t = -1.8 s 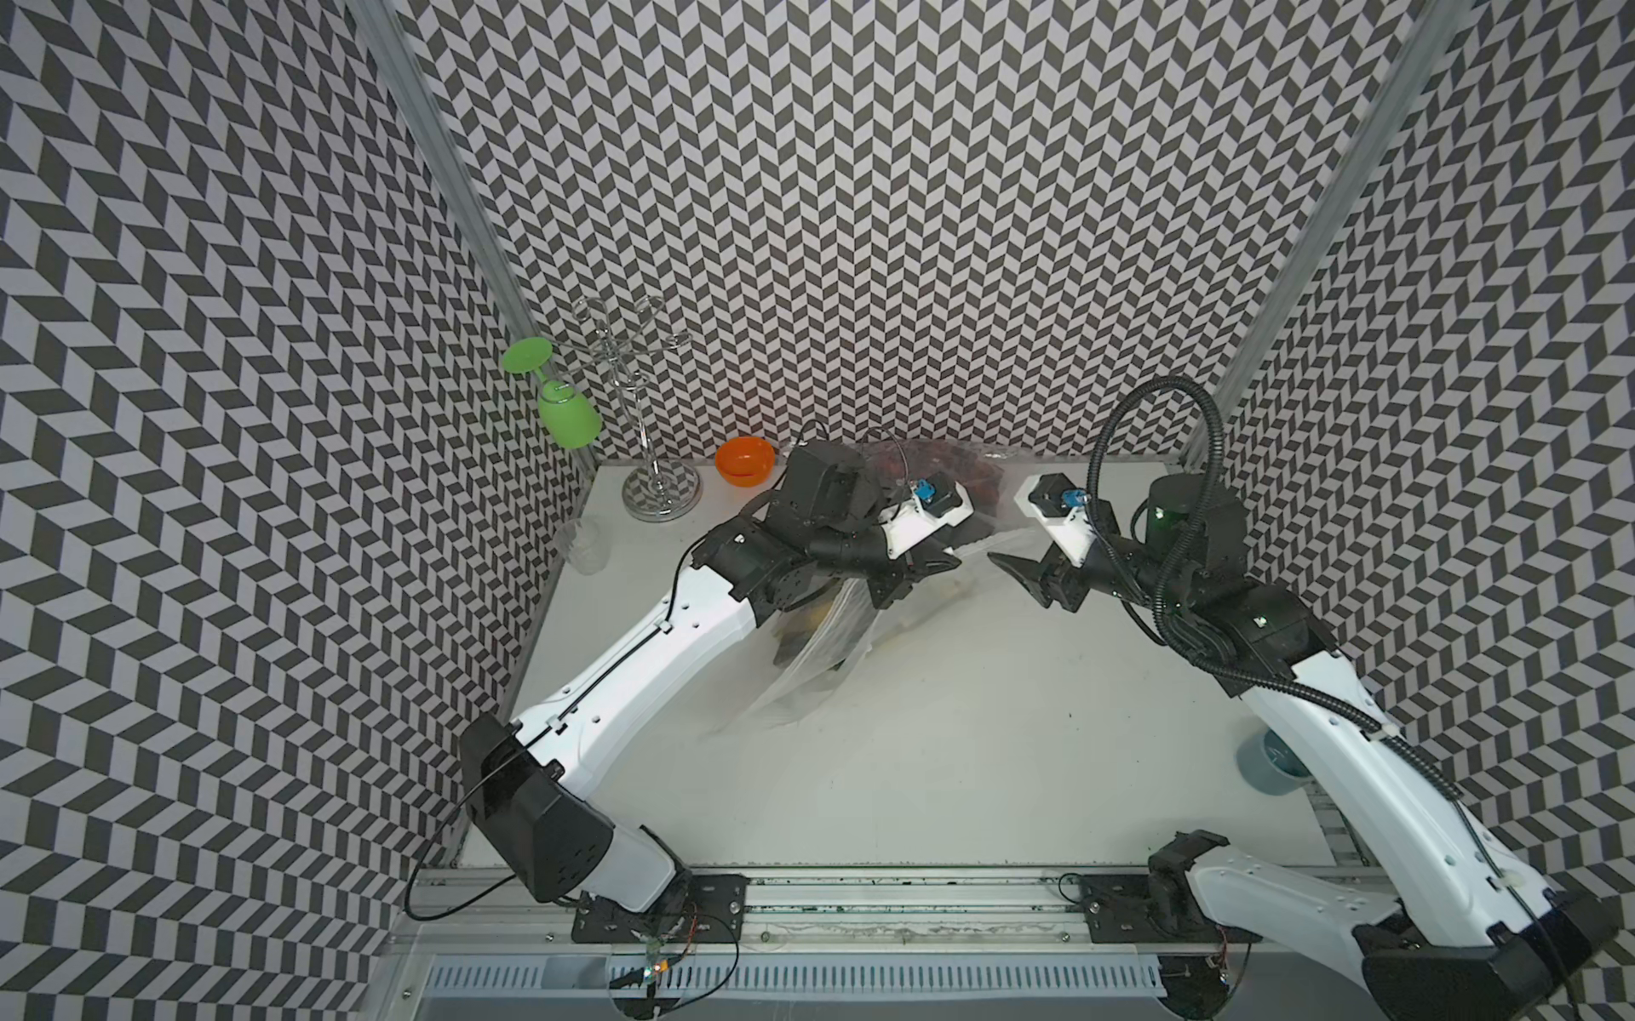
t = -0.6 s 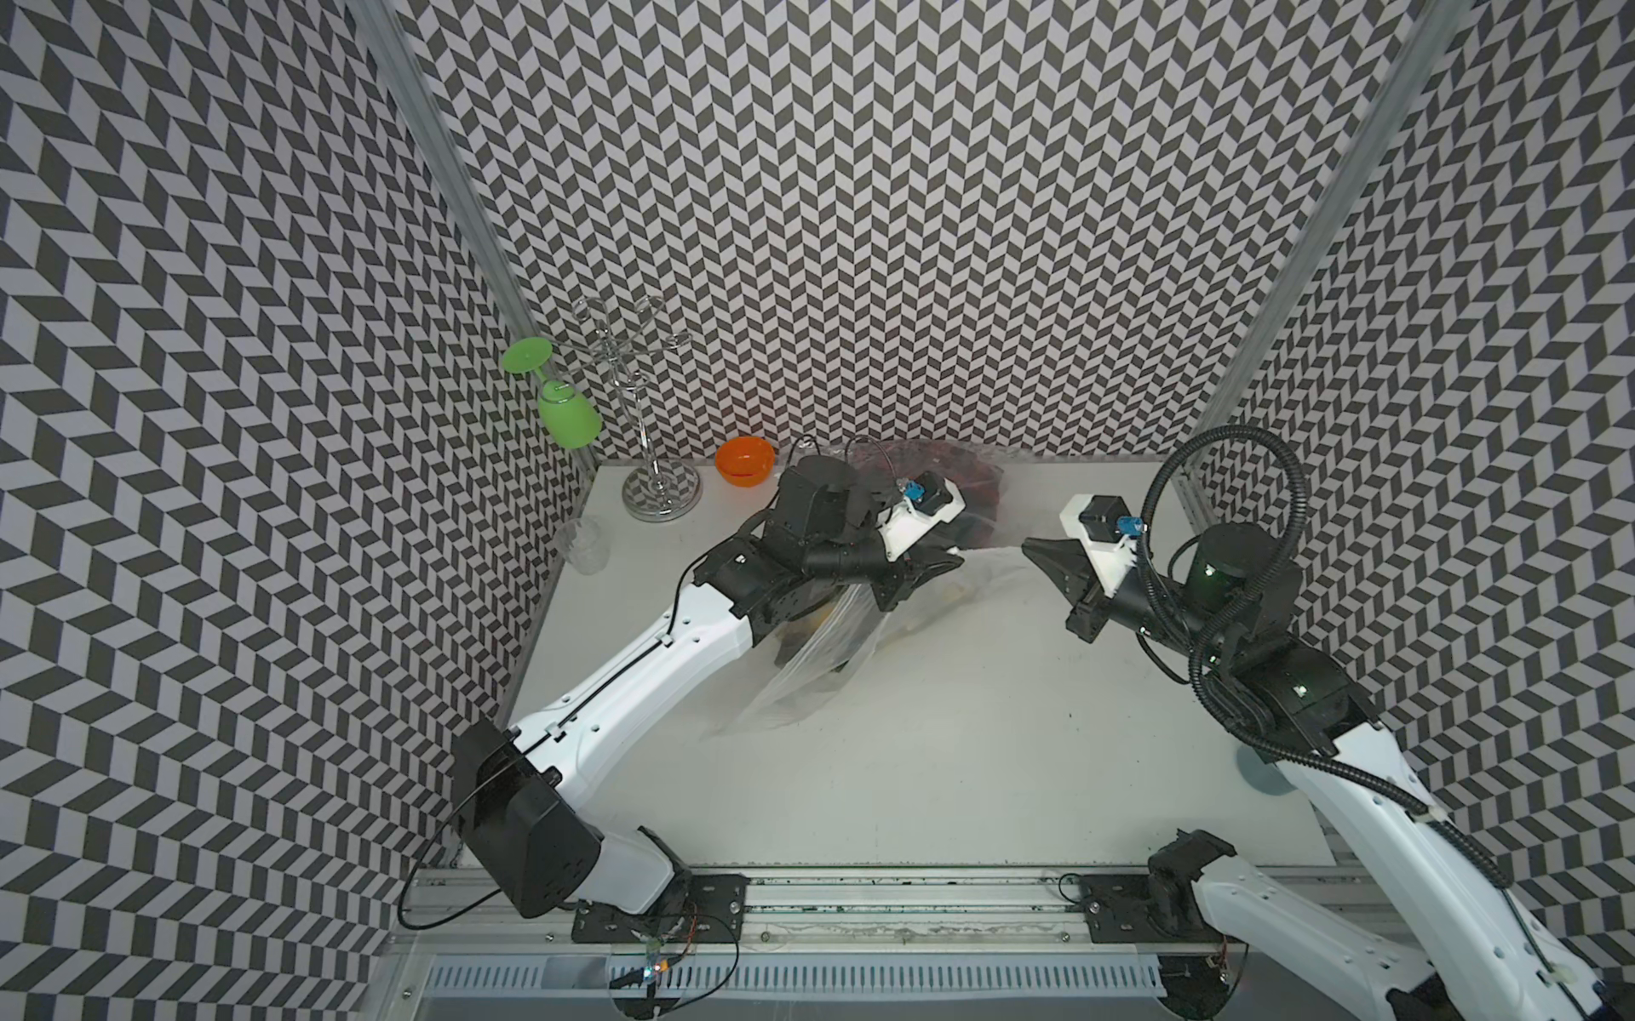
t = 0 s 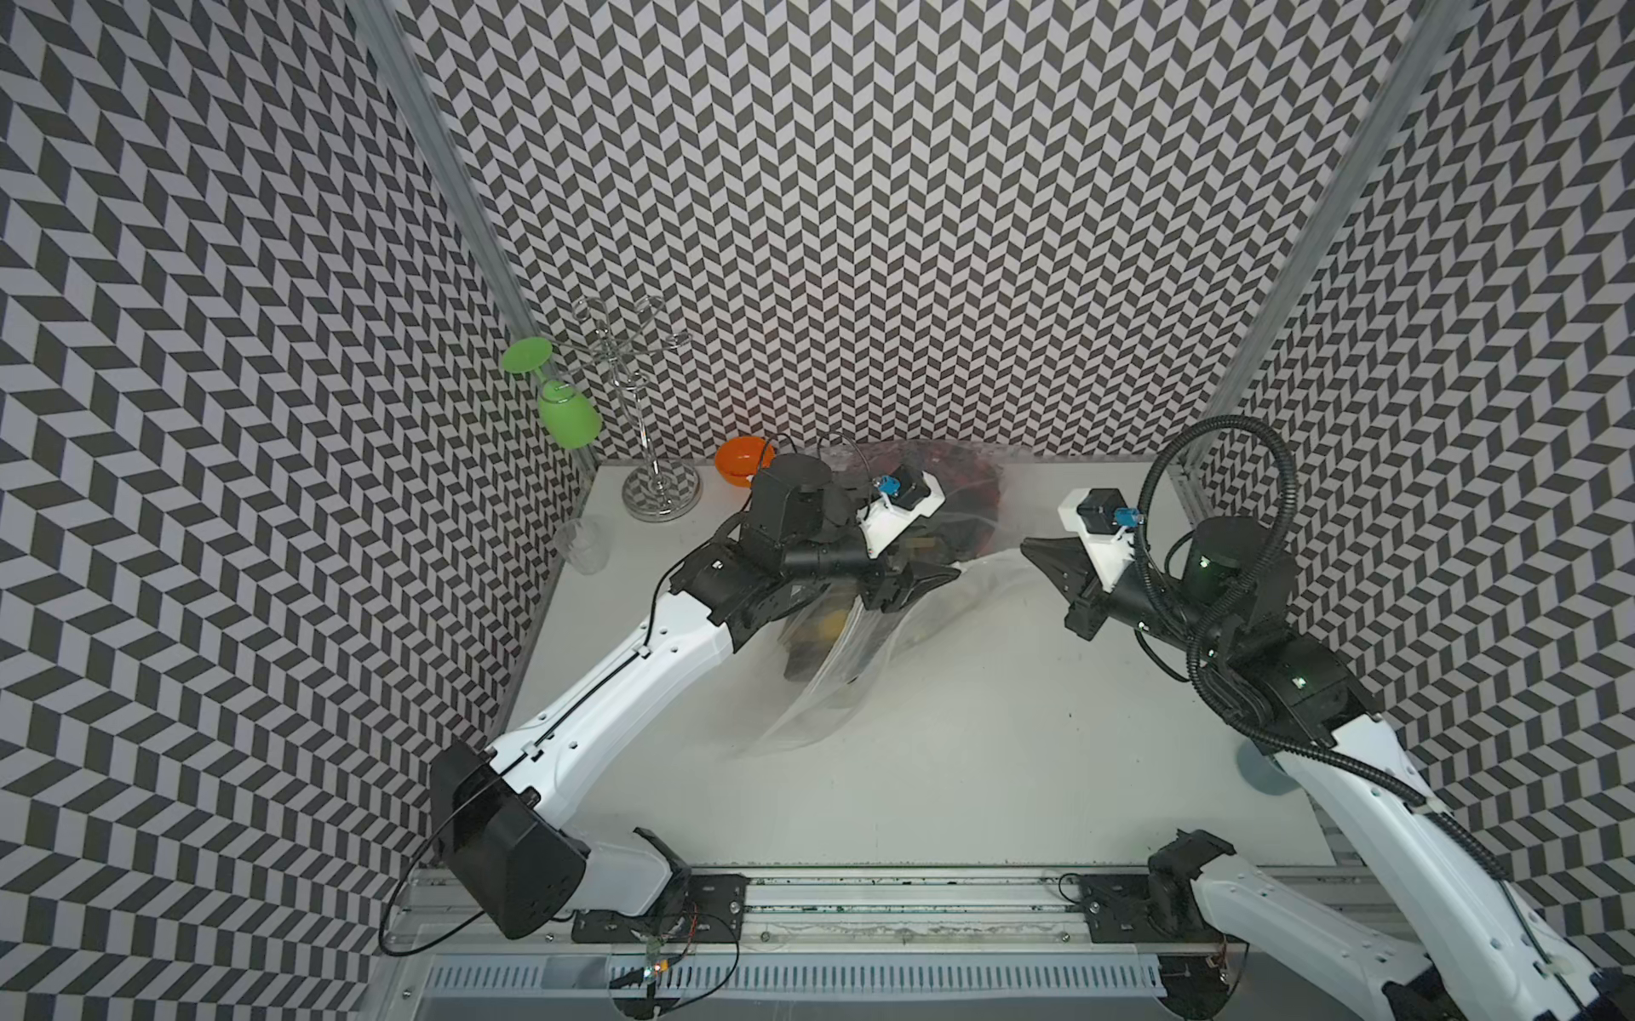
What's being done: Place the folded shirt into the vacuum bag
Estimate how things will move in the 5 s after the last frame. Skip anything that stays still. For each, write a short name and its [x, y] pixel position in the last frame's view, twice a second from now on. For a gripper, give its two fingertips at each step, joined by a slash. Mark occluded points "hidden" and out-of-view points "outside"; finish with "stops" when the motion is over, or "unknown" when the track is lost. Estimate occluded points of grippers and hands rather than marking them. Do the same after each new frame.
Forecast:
clear vacuum bag with shirts: [884, 577] [884, 579] [880, 577] [870, 575] [866, 577] [866, 580] [864, 582] [866, 582] [866, 582] [859, 580] [851, 577]
robot's left gripper: [939, 528]/[959, 573] [972, 560]/[987, 600] [966, 560]/[967, 564] [965, 569]/[966, 573] [964, 569]/[965, 575] [959, 555]/[966, 579] [950, 563]/[954, 573] [947, 562]/[950, 567] [934, 564]/[936, 569] [900, 567]/[903, 572] [917, 576]/[919, 582]
robot's right gripper: [1022, 547]/[1024, 545] [1019, 549]/[1021, 547] [1017, 565]/[1047, 529] [989, 569]/[1015, 525] [990, 558]/[991, 555] [989, 561]/[990, 559] [990, 560]/[991, 558] [1001, 556]/[1002, 554] [1005, 545]/[1006, 544] [1006, 553]/[1035, 520] [969, 575]/[1000, 523]

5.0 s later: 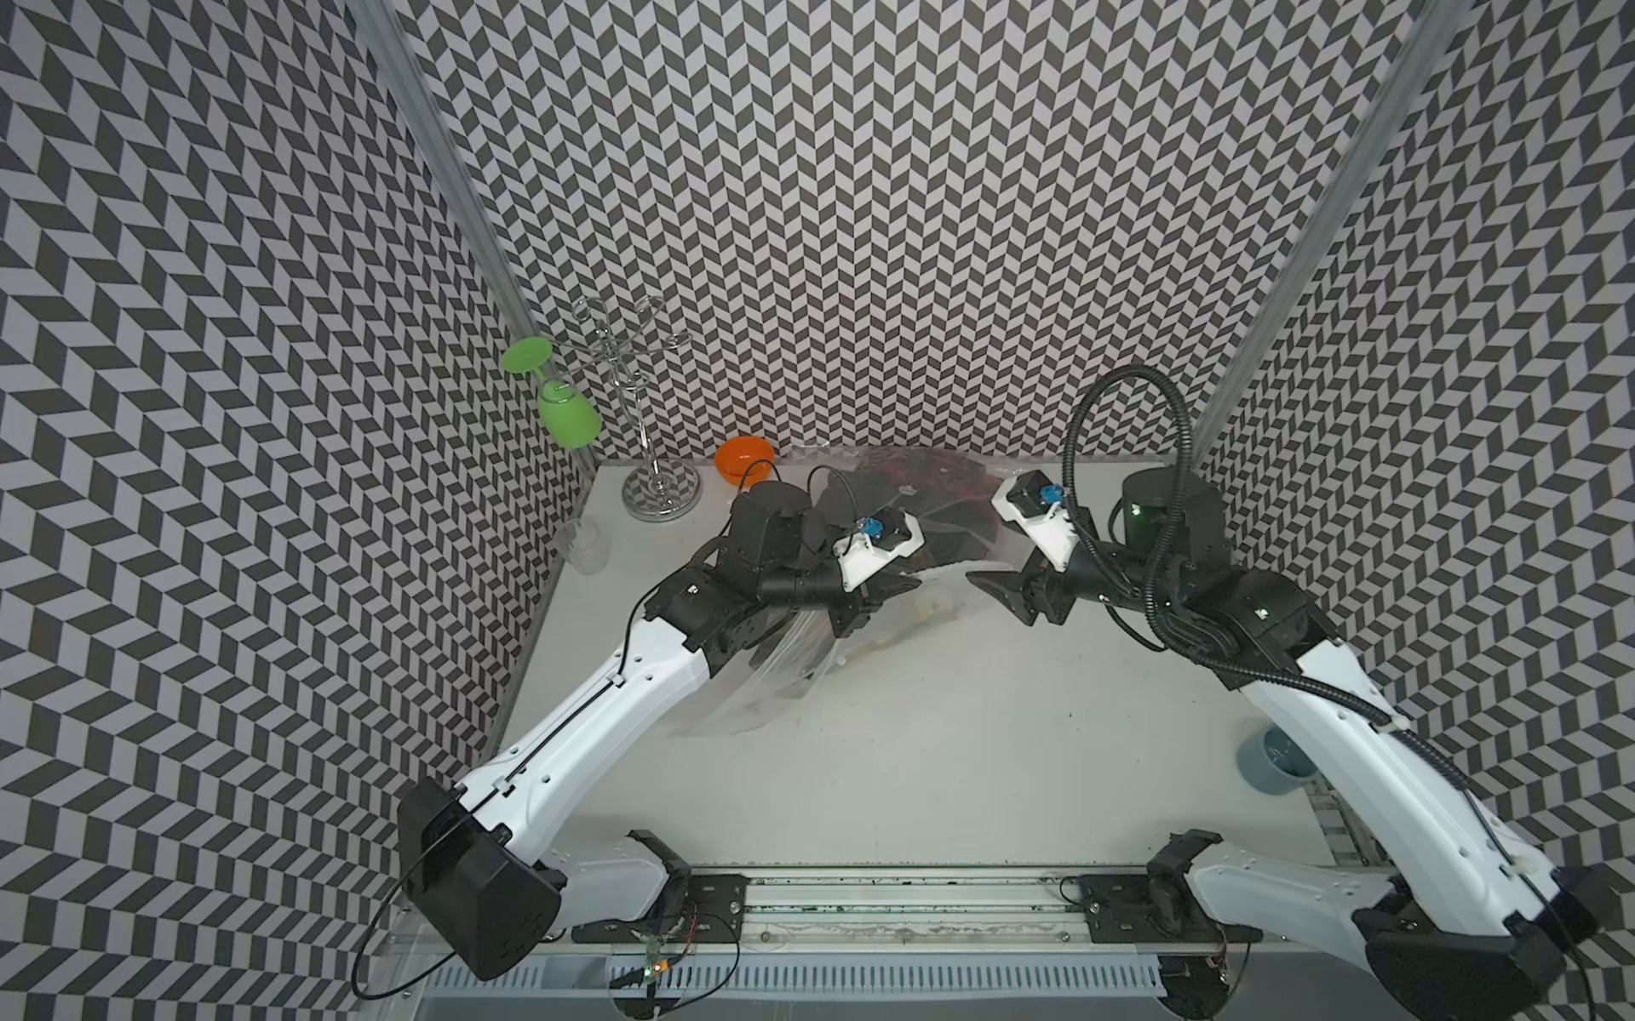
clear vacuum bag with shirts: [851, 577] [851, 576] [851, 575] [855, 573] [875, 566] [895, 558] [916, 551] [931, 546] [946, 541] [962, 538] [978, 536]
robot's left gripper: [917, 576]/[919, 582] [922, 578]/[923, 584] [923, 574]/[925, 579] [918, 565]/[921, 570] [914, 563]/[917, 568] [896, 571]/[900, 575] [896, 574]/[899, 578] [892, 575]/[896, 579] [890, 588]/[893, 592] [887, 596]/[890, 600] [889, 601]/[892, 605]
robot's right gripper: [969, 575]/[1000, 523] [951, 574]/[963, 548] [946, 576]/[954, 557] [964, 556]/[966, 555] [988, 540]/[990, 539] [1036, 515]/[1038, 514] [1065, 489]/[1067, 488] [1090, 462]/[1092, 462] [1104, 449]/[1106, 448] [1128, 430]/[1130, 430] [1150, 417]/[1152, 417]

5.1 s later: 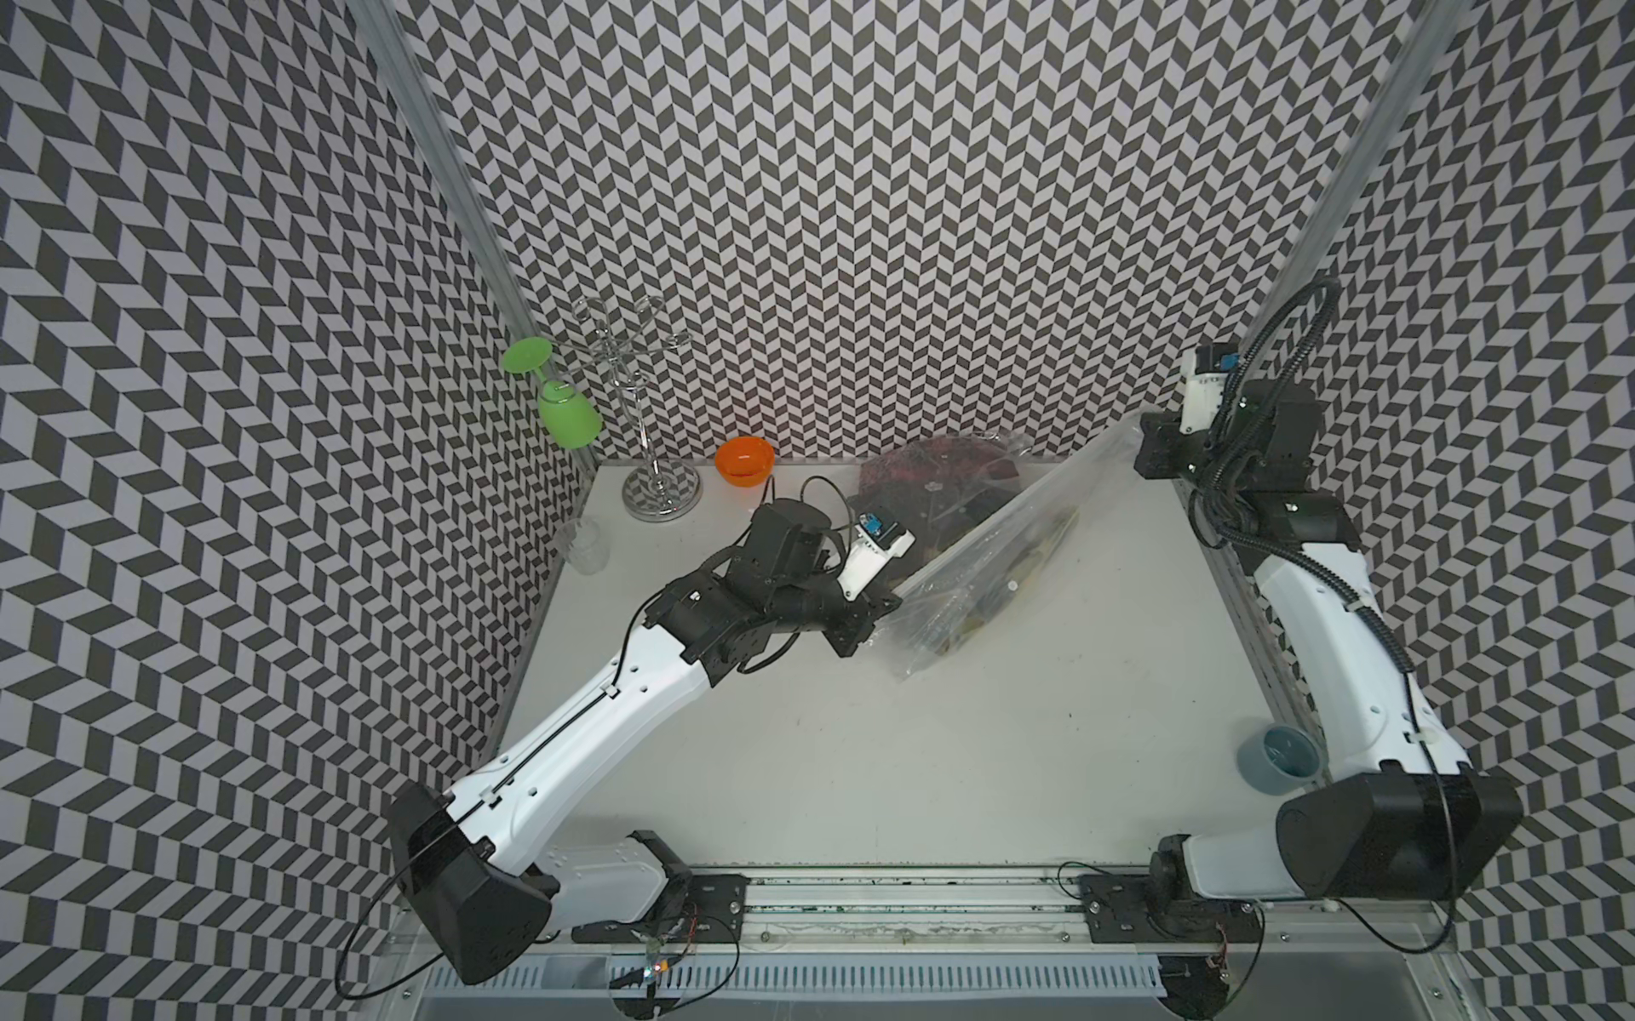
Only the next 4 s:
clear vacuum bag with shirts: [981, 536] [981, 551] [981, 567] [989, 602] [996, 638] stops
robot's left gripper: [889, 601]/[893, 606] [889, 605]/[893, 609] [870, 644]/[873, 648] [886, 598]/[905, 622] [862, 589]/[888, 610] [691, 553]/[743, 555] [637, 602]/[701, 586] stops
robot's right gripper: [1153, 416]/[1156, 416] [1161, 416]/[1164, 417] [1178, 378]/[1229, 383] [1021, 558]/[1051, 559] [976, 601]/[1007, 605] [1089, 521]/[1141, 535] [1110, 592]/[1170, 610] [1095, 582]/[1160, 593] [1096, 580]/[1161, 591]

